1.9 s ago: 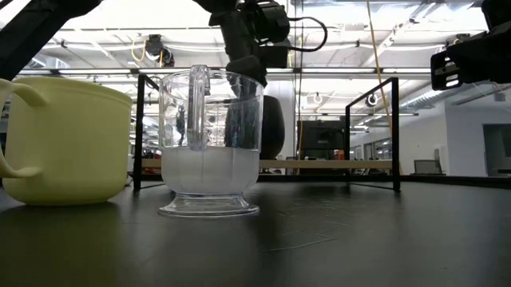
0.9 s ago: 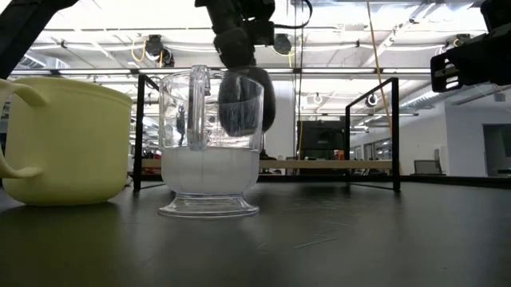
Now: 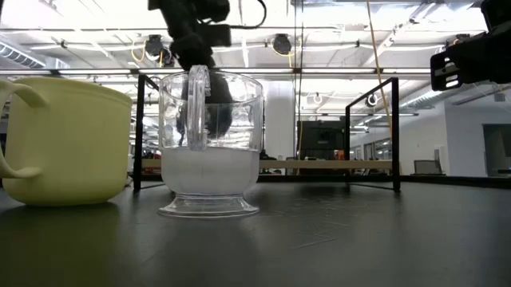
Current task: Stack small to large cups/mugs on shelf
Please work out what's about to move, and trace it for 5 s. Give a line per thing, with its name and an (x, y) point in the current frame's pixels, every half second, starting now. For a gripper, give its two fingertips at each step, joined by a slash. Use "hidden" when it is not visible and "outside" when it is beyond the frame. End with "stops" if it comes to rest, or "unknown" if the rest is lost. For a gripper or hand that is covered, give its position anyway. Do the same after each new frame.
black mug: (206, 106) (201, 106) (201, 115) (204, 116) (200, 128) stops
left gripper: (204, 96)/(206, 94) (200, 95)/(202, 93) (201, 104)/(204, 102) (204, 105)/(206, 104) (200, 116)/(202, 115) (200, 116)/(202, 115) (200, 116)/(202, 115) (200, 118)/(204, 116) (199, 118)/(205, 117) stops

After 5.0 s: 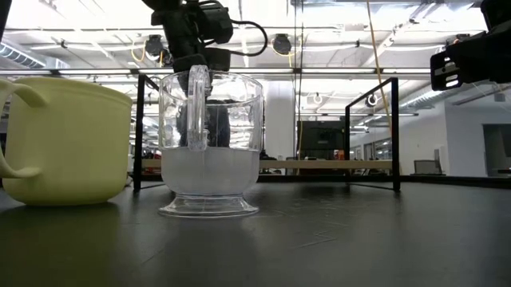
left gripper: (196, 117)/(209, 118) (196, 92)/(208, 95) (187, 63)/(197, 59) (164, 52)/(163, 34) (147, 27)/(111, 28) (137, 11)/(93, 41) (139, 30)/(100, 66) (138, 44)/(99, 75) (131, 60)/(97, 85) (121, 59)/(98, 84) (111, 56)/(97, 83)

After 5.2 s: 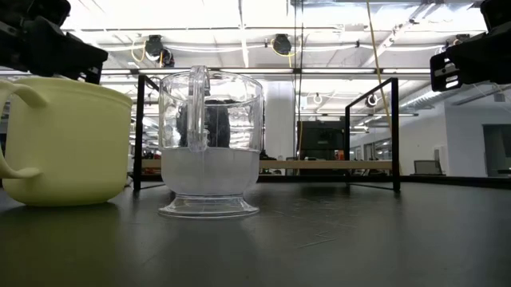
left gripper: (108, 54)/(95, 83) (98, 48)/(91, 82) (104, 55)/(97, 84) (105, 41)/(105, 56) (107, 28)/(114, 29) (109, 14)/(123, 2) (120, 41)/(142, 16) (112, 63)/(132, 60) (96, 69)/(126, 91) (91, 94)/(122, 107) (93, 99)/(122, 110)

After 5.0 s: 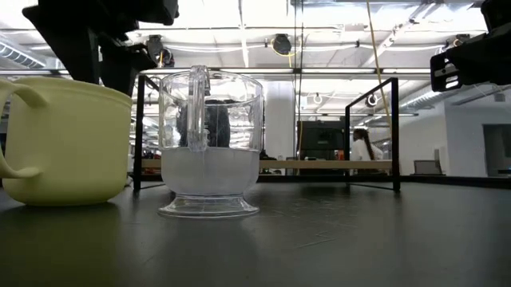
yellow-green mug: (64, 141) (64, 141) (64, 141) (74, 110) (85, 73) (92, 55) (96, 56) (99, 57) (102, 65) (106, 75) (113, 81)
left gripper: (93, 99)/(122, 110) (83, 125)/(118, 128) (97, 126)/(107, 127) (106, 95)/(113, 96) (114, 59)/(121, 60) (116, 43)/(123, 45) (113, 49)/(117, 53) (109, 55)/(111, 61) (109, 65)/(110, 71) (110, 75)/(111, 81) (114, 81)/(114, 87)

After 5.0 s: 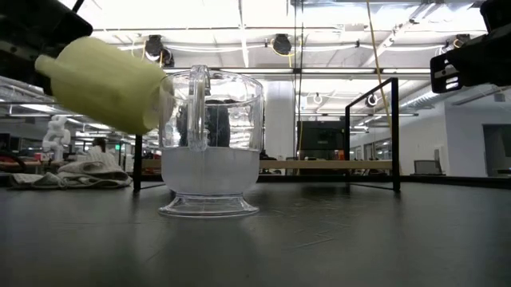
yellow-green mug: (110, 85) (177, 42) (240, 34) (263, 57) (276, 86) (272, 102) (266, 114) (265, 120) (262, 126) stops
left gripper: (112, 85)/(113, 91) (172, 47)/(172, 53) (233, 39)/(232, 44) (254, 59)/(255, 62) (265, 86)/(267, 86) (263, 100)/(265, 98) (258, 109)/(260, 108) (258, 115)/(260, 113) (257, 120)/(259, 119) (258, 123)/(260, 121) (258, 126)/(261, 125)

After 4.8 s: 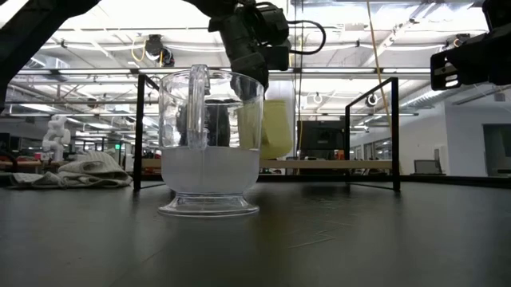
left gripper: (259, 125)/(262, 124) (256, 128)/(259, 127) (255, 127)/(259, 125) (261, 120)/(267, 120) (263, 114)/(269, 115) (270, 89)/(268, 86) (271, 77)/(267, 72) (285, 59)/(278, 55) (288, 33)/(280, 29) outside outside

